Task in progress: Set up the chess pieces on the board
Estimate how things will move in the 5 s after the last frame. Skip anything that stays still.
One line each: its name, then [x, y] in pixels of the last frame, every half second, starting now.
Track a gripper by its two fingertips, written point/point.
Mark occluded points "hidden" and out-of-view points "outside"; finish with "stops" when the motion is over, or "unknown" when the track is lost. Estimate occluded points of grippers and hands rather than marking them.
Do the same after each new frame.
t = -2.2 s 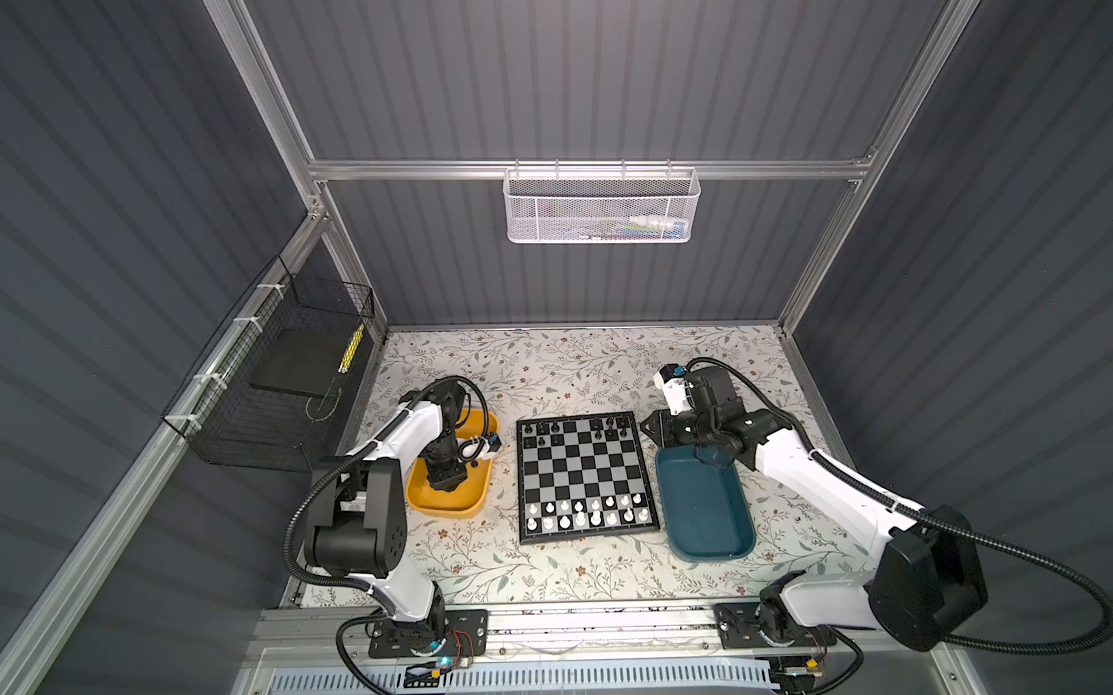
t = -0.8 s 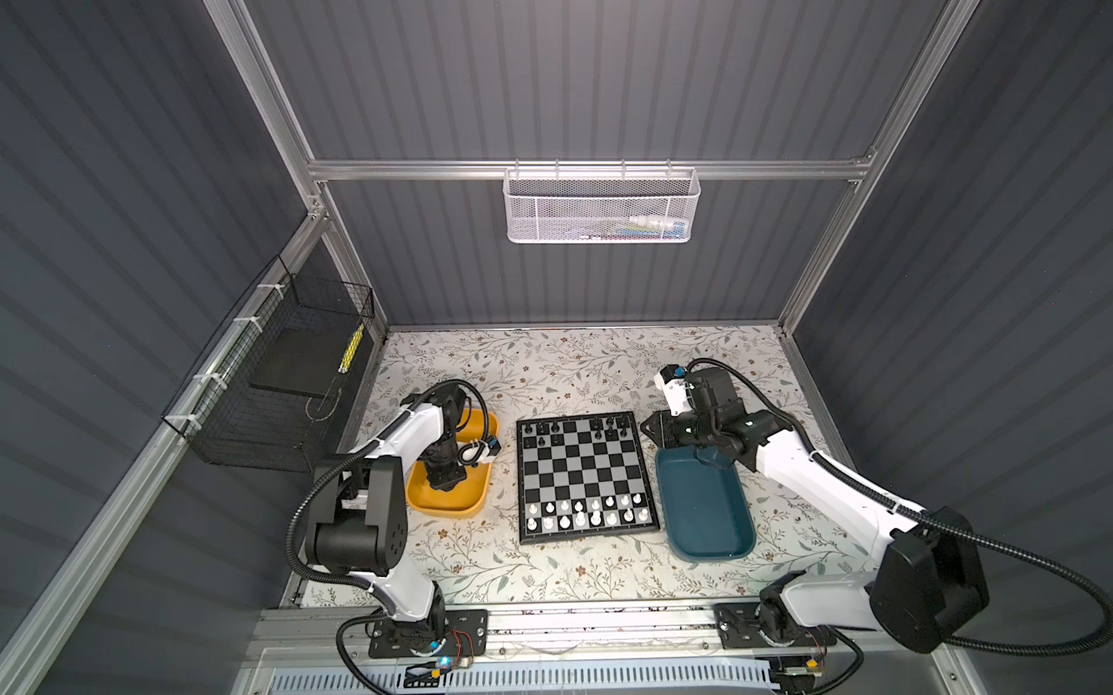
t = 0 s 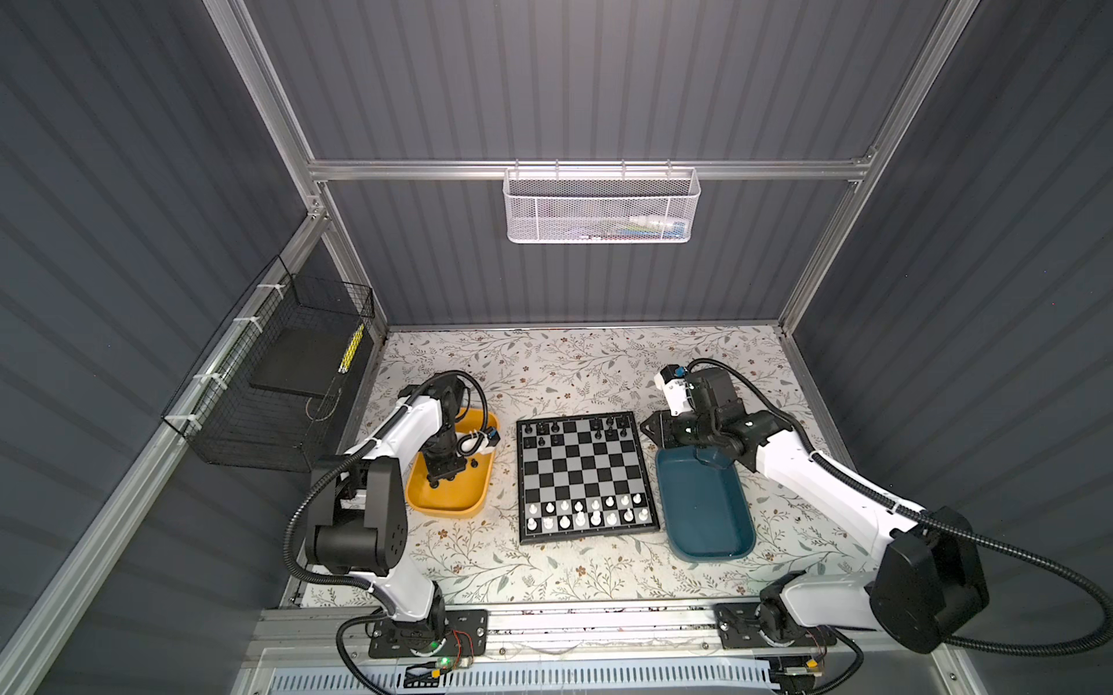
robot's left gripper: [444, 473]/[445, 476] [445, 465]/[447, 468] [472, 429]/[472, 433] [521, 408]/[521, 412] [556, 411]/[556, 415] [562, 414]/[562, 418] stops
robot's right gripper: [641, 428]/[648, 427] [640, 428]/[647, 427] [640, 428]/[647, 427] [647, 424]/[655, 423] [662, 434]/[670, 433] [664, 438]/[673, 436] stops

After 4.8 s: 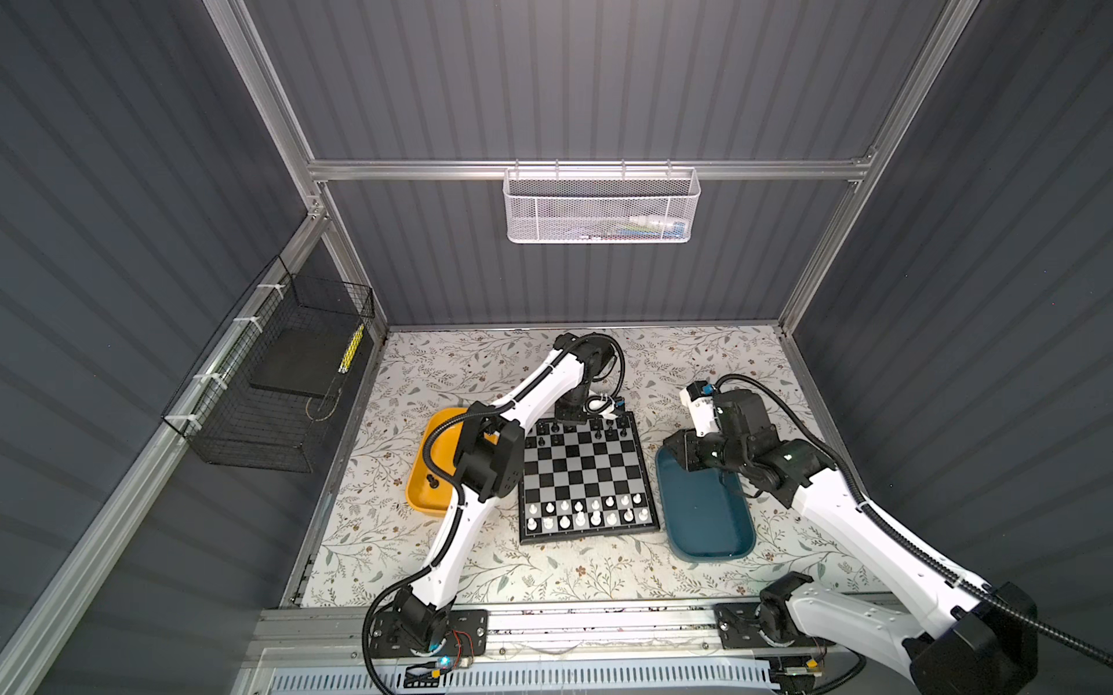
robot's left gripper: [567, 419]/[567, 424] [567, 414]/[567, 427] [567, 409]/[566, 432] [564, 402]/[564, 425] [525, 378]/[530, 403] [471, 409]/[481, 429] [436, 451]/[447, 467] [435, 465]/[444, 480] [432, 471]/[439, 485] stops

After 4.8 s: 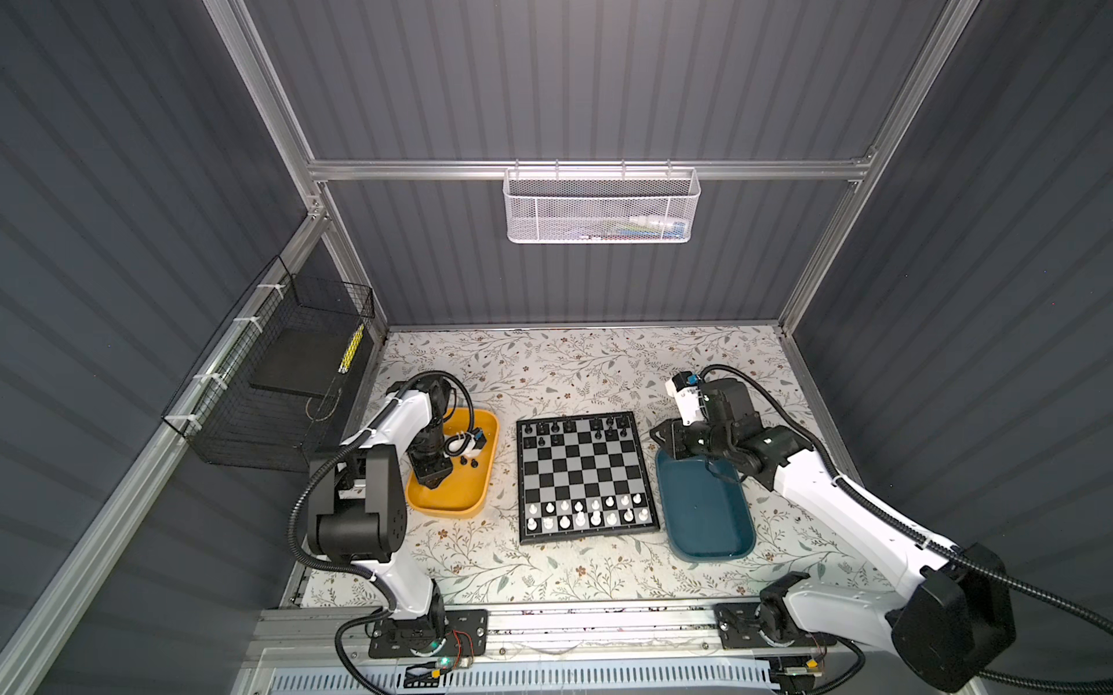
black chess piece: hidden hidden hidden hidden hidden hidden [433, 478] [446, 464] [465, 443] [486, 423] [524, 410]
robot's left gripper: [427, 473]/[433, 487] [428, 473]/[433, 485] [427, 476]/[431, 487] [428, 477]/[431, 485] [426, 475]/[429, 485] [425, 476]/[427, 484] [425, 474]/[427, 479] [426, 462]/[428, 466] [451, 429]/[453, 434] [479, 413]/[480, 418] [517, 401]/[518, 405]

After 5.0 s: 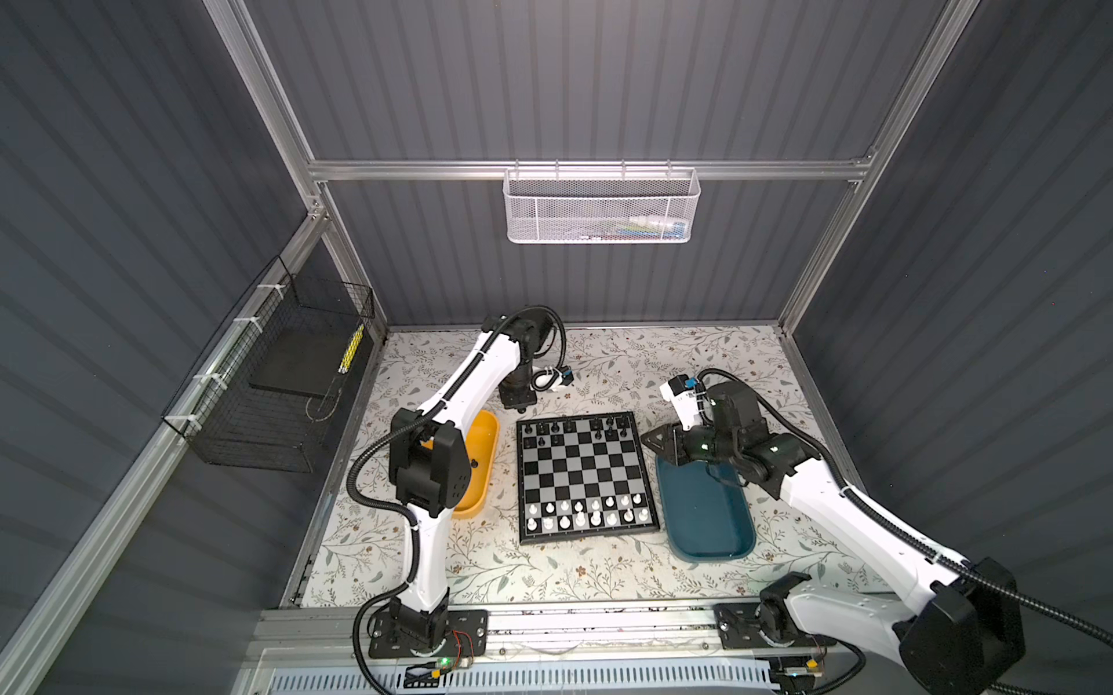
black chess piece: [522, 410] [556, 407] hidden hidden hidden hidden hidden hidden hidden hidden hidden
robot's left gripper: [515, 401]/[515, 406] [550, 397]/[551, 401] [574, 403]/[574, 408] [578, 409]/[578, 415] [578, 410]/[578, 416] [579, 412]/[579, 418] [579, 414]/[579, 420] [580, 416]/[580, 422] stops

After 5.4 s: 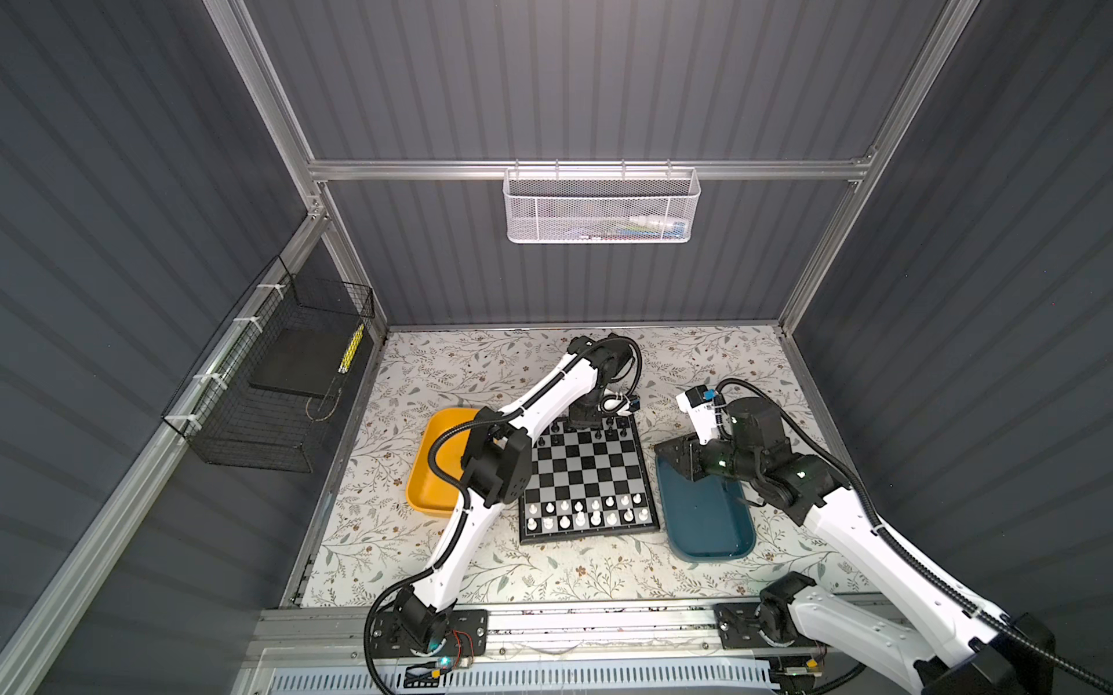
robot's left gripper: [580, 405]/[580, 428] [574, 396]/[574, 421] [506, 402]/[515, 426] [467, 442]/[481, 460] [460, 445]/[472, 459] [465, 448]/[472, 458] [466, 454]/[472, 464] [466, 452]/[473, 464] [466, 451]/[472, 463] [471, 458]/[476, 468] [473, 460]/[476, 467]
robot's right gripper: [655, 448]/[663, 446] [666, 430]/[672, 426] [643, 439]/[649, 436] [633, 437]/[638, 436] stops

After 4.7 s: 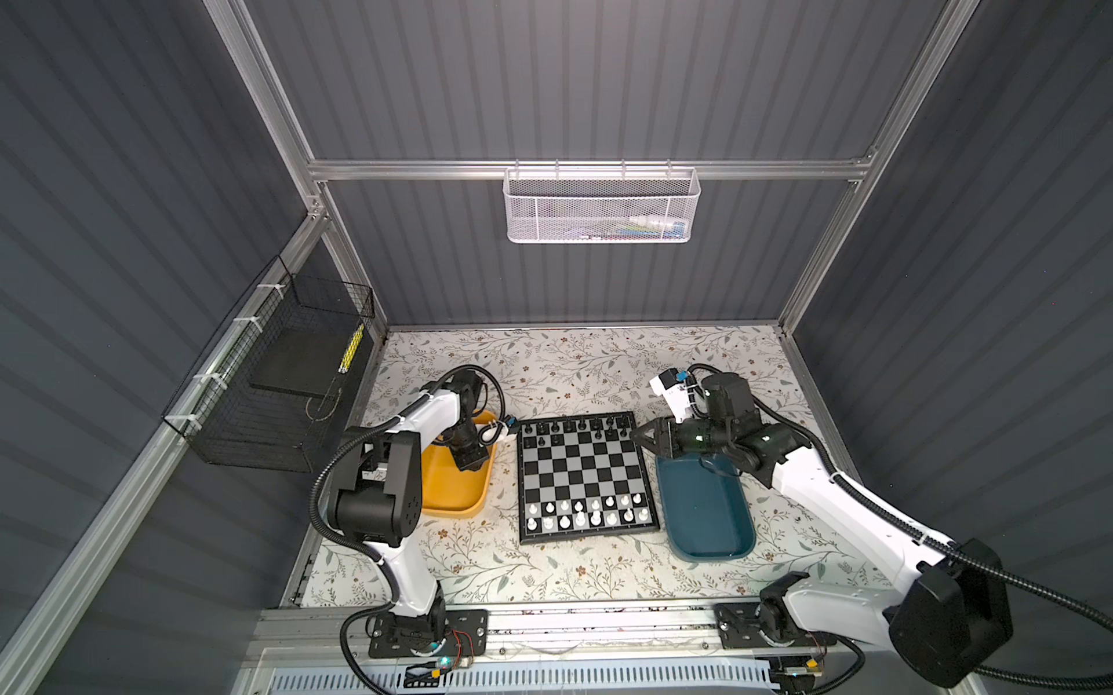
robot's left gripper: [472, 461]/[476, 469] [473, 460]/[476, 465] [472, 460]/[473, 463] [471, 449]/[472, 452] [477, 437]/[478, 440] [497, 423]/[498, 426] [540, 422]/[540, 425] [563, 432]/[563, 435] [567, 434]/[568, 437] stops

